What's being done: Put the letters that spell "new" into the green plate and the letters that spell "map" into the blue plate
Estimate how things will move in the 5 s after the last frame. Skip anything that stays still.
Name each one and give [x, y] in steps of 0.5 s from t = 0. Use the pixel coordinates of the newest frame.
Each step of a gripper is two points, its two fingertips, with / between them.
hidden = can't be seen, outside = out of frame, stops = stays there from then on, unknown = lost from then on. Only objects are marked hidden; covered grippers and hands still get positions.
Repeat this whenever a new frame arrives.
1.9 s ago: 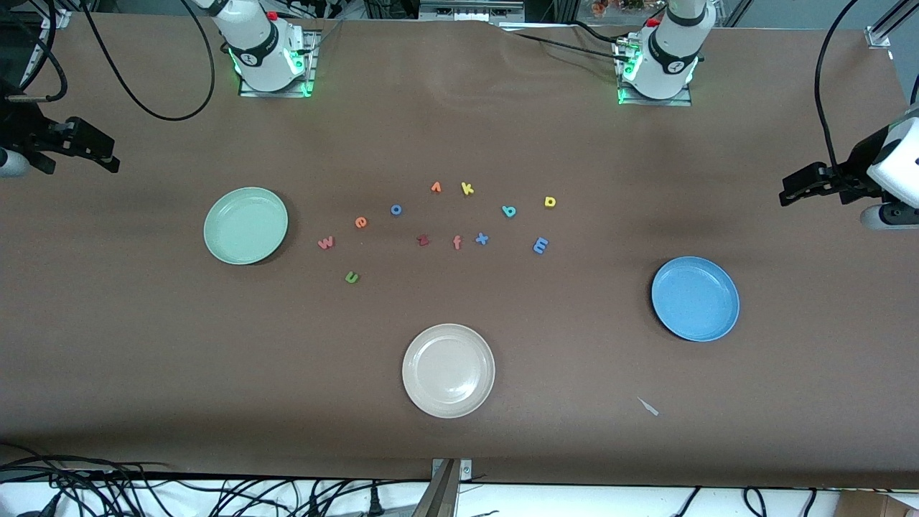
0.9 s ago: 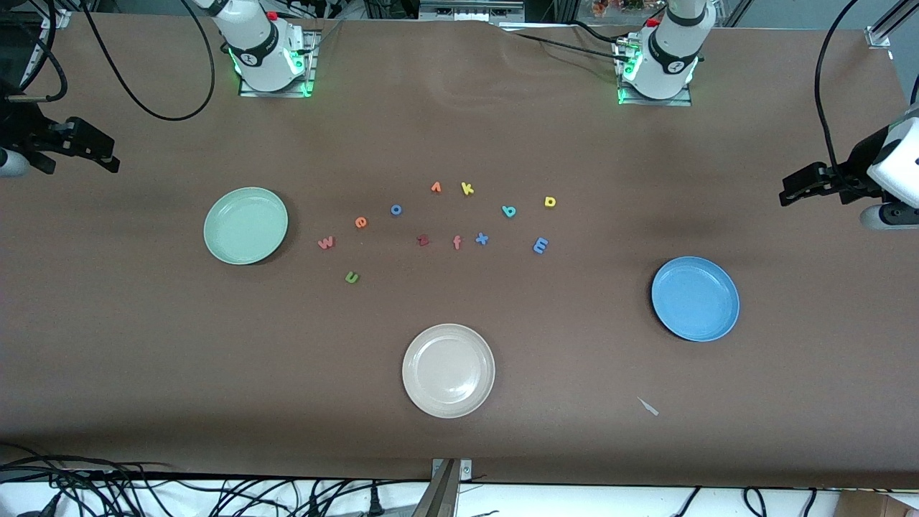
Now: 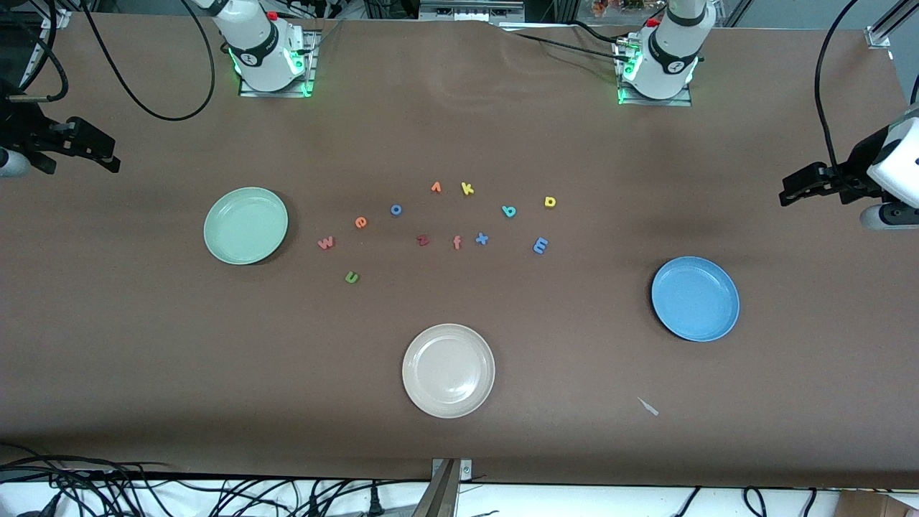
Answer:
robot's left gripper: [783, 200]/[839, 198] [783, 200]/[839, 198] [783, 200]/[839, 198] [783, 200]/[839, 198] [783, 200]/[839, 198] [783, 200]/[839, 198] [783, 200]/[839, 198] [782, 200]/[838, 198] [774, 200]/[830, 200] [741, 204]/[795, 207] [707, 209]/[760, 215]
robot's right gripper: [57, 169]/[115, 167] [57, 169]/[115, 167] [61, 169]/[120, 167] [135, 192]/[185, 187] [205, 230]/[252, 231] [260, 242]/[304, 251] [253, 246]/[296, 258] [247, 250]/[287, 268] [262, 247]/[295, 272] [273, 250]/[300, 277] [285, 254]/[308, 282]

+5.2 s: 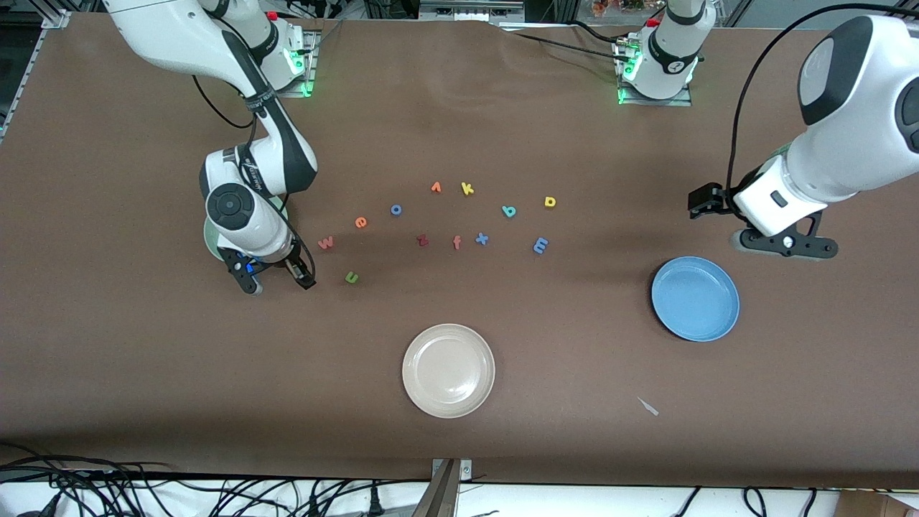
red letter w: [326, 243] [326, 243] [326, 243] [326, 243] hidden hidden hidden hidden hidden hidden [251, 218]
robot's left gripper: [693, 213]/[745, 220] [648, 231]/[695, 240] [598, 248]/[642, 257] [557, 251]/[598, 259] [542, 251]/[580, 261] [532, 252]/[568, 265] [525, 245]/[558, 258] [528, 246]/[552, 256] [536, 250]/[546, 254] [549, 254]/[559, 258] [617, 274]/[628, 278]
robot's right gripper: [290, 251]/[309, 280] [312, 244]/[326, 272] [325, 233]/[338, 260] [326, 237]/[334, 256] [326, 241]/[331, 252] [314, 243]/[320, 251] [247, 224]/[255, 231] [241, 212]/[257, 227] [258, 235]/[289, 255] [308, 268]/[338, 290] [336, 275]/[359, 297]

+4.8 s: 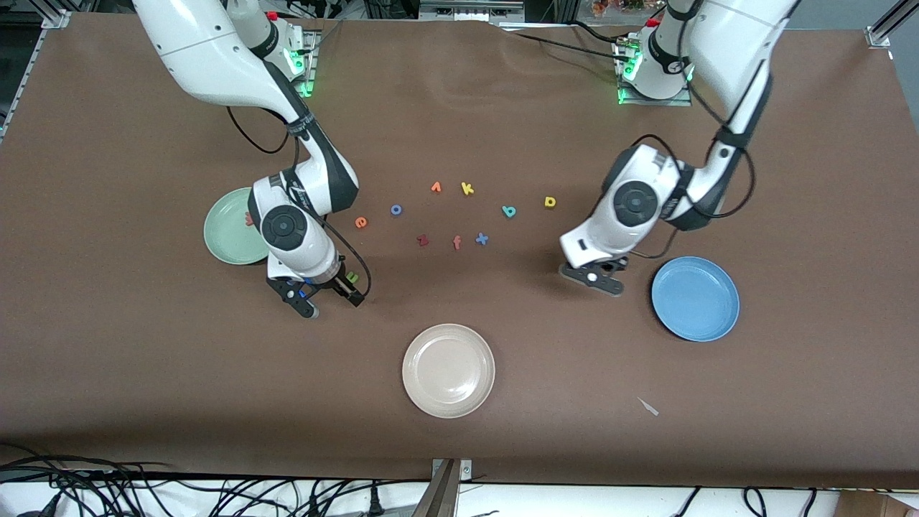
green letter n: [352, 277] hidden hidden hidden hidden hidden [237, 236] stops
robot's left gripper: [579, 262]/[589, 266] [652, 283]/[663, 288] [689, 290]/[706, 300] [651, 280]/[688, 296] [609, 240]/[646, 249] [552, 214]/[589, 219] [537, 205]/[569, 209] [544, 206]/[565, 208] [546, 204]/[556, 205] [563, 208]/[573, 209] [625, 254]/[637, 256]
robot's right gripper: [328, 276]/[354, 299] [340, 275]/[360, 294] [352, 278]/[360, 286] [311, 271]/[319, 278] [238, 240]/[248, 244] [221, 227]/[247, 237] [295, 211]/[326, 230] [349, 213]/[368, 240] [359, 216]/[370, 236] [360, 226]/[364, 234] [319, 228]/[326, 236]

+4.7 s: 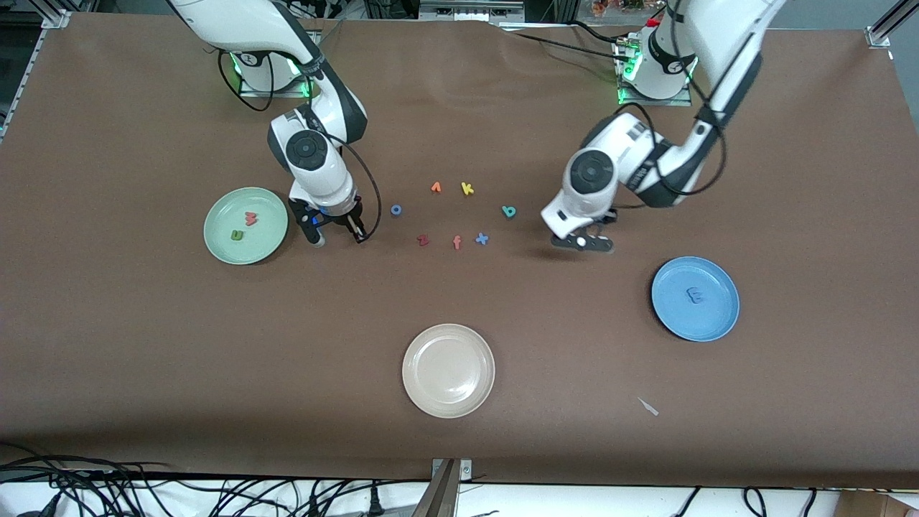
orange letter e: [352, 223] hidden hidden hidden hidden hidden [261, 230] stops
robot's left gripper: [578, 223]/[589, 224] [653, 265]/[665, 267] [681, 285]/[698, 290] [643, 287]/[683, 295] [573, 250]/[613, 253] [524, 225]/[562, 224] [498, 215]/[534, 209] [496, 213]/[527, 206] [495, 211]/[515, 206] stops
robot's right gripper: [357, 230]/[362, 238] [289, 227]/[296, 235] [250, 222]/[260, 231] [233, 218]/[265, 241] [189, 217]/[235, 233] [118, 215]/[172, 219] [66, 182]/[124, 181] [75, 174]/[132, 174] [73, 171]/[130, 170] [59, 167]/[116, 168] [68, 171]/[125, 171]

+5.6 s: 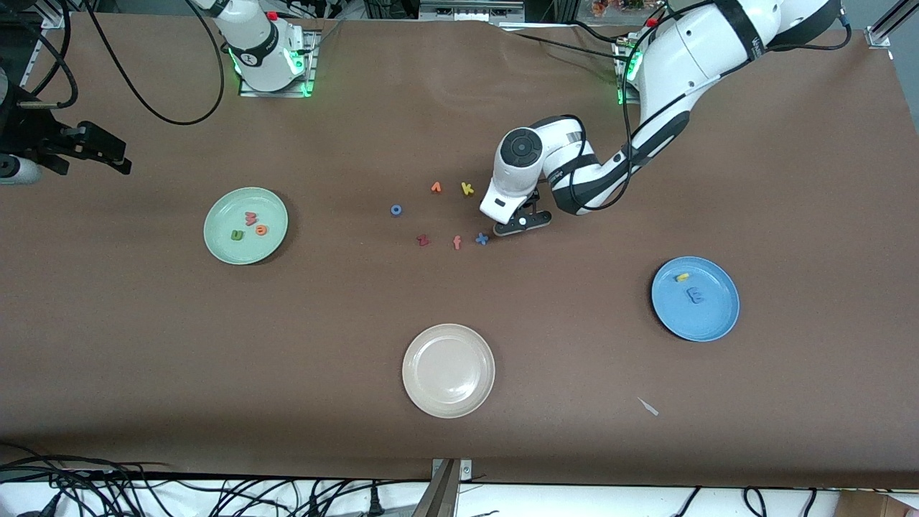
robot's left gripper: [501, 213]/[512, 211] [520, 236]/[531, 233] [568, 262]/[580, 260] [643, 285]/[656, 285] [689, 287]/[703, 288] [684, 288]/[724, 292] [697, 284]/[742, 287] [726, 261]/[772, 258] [772, 220]/[825, 215] [777, 194]/[835, 190] [782, 188]/[840, 184]

